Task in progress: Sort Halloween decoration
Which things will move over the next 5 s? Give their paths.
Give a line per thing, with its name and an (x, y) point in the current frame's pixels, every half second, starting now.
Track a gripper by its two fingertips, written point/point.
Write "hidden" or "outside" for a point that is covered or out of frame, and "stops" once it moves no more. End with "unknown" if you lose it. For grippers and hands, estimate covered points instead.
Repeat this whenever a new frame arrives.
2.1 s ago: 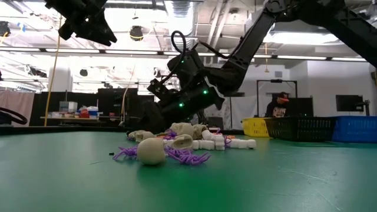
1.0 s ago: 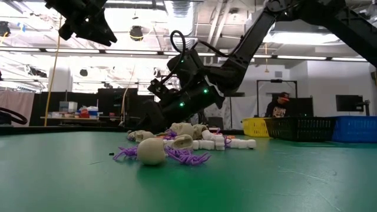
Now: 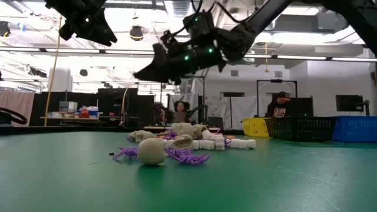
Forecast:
robot's right gripper: (138, 75)/(141, 78) (149, 70)/(153, 73) (170, 86)/(176, 86) (194, 80)/(199, 81) (243, 79)/(248, 79) (279, 98)/(285, 98) (286, 113)/(293, 114) (284, 115)/(296, 117) (256, 94)/(263, 97) (222, 100)/(224, 101) (208, 119)/(208, 119)

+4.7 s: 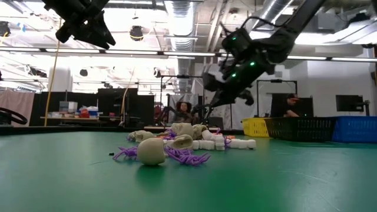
robot's right gripper: (211, 106)/(211, 107) (211, 122)/(211, 122) (205, 115)/(206, 115) (196, 124)/(197, 124) (209, 133)/(209, 133) (215, 136)/(215, 136) (219, 136)/(219, 136) (217, 135)/(218, 135) (186, 109)/(188, 111) (175, 98)/(176, 102) (167, 105)/(167, 109)

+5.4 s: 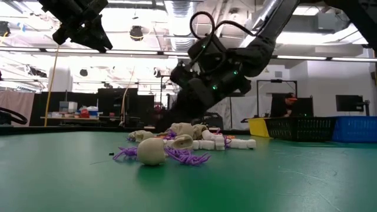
robot's right gripper: (157, 126)/(157, 129) (165, 138)/(165, 140) (172, 145)/(171, 146) (169, 140)/(169, 141) (166, 114)/(166, 115) (185, 89)/(187, 90) (220, 93)/(224, 93) (236, 100)/(241, 99) (256, 82)/(261, 82) (283, 101)/(288, 102) (284, 108)/(290, 108)

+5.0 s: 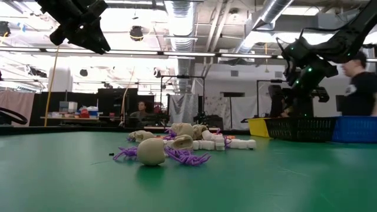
robot's right gripper: (284, 108)/(290, 108) (280, 109)/(292, 109) (232, 74)/(238, 79) (179, 76)/(182, 79) (126, 99)/(128, 101) (135, 123)/(137, 123) (136, 126)/(137, 125) (132, 135)/(133, 134) (134, 138)/(136, 137) (136, 135)/(137, 134) (144, 99)/(145, 100)

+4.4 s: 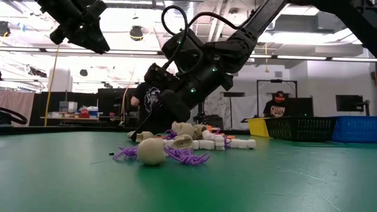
robot's right gripper: (135, 137)/(136, 137) (140, 105)/(142, 106) (177, 99)/(180, 99) (237, 100)/(241, 100) (289, 103)/(295, 102) (286, 106)/(298, 104) (235, 95)/(239, 98) (184, 85)/(188, 87) (124, 106)/(128, 107) (130, 139)/(132, 137) (139, 143)/(140, 142)

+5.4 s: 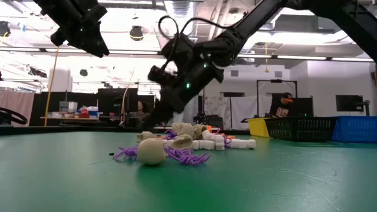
small white toy skull: (251, 144) (251, 144) (251, 144) (251, 144) (251, 144) (251, 144) (251, 144) hidden hidden (245, 138) (263, 118)
purple toy spider: (227, 142) (227, 142) (227, 142) (227, 142) (227, 142) (227, 142) (227, 142) (227, 142) (227, 142) (239, 143) (258, 144)
robot's right gripper: (144, 126)/(144, 126) (187, 96)/(187, 96) (251, 102)/(251, 102) (256, 111)/(261, 111) (225, 99)/(229, 101) (223, 90)/(222, 95) (252, 98)/(249, 102) (245, 137)/(241, 137) (249, 167)/(247, 166) (246, 160)/(246, 160) (258, 110)/(259, 110)

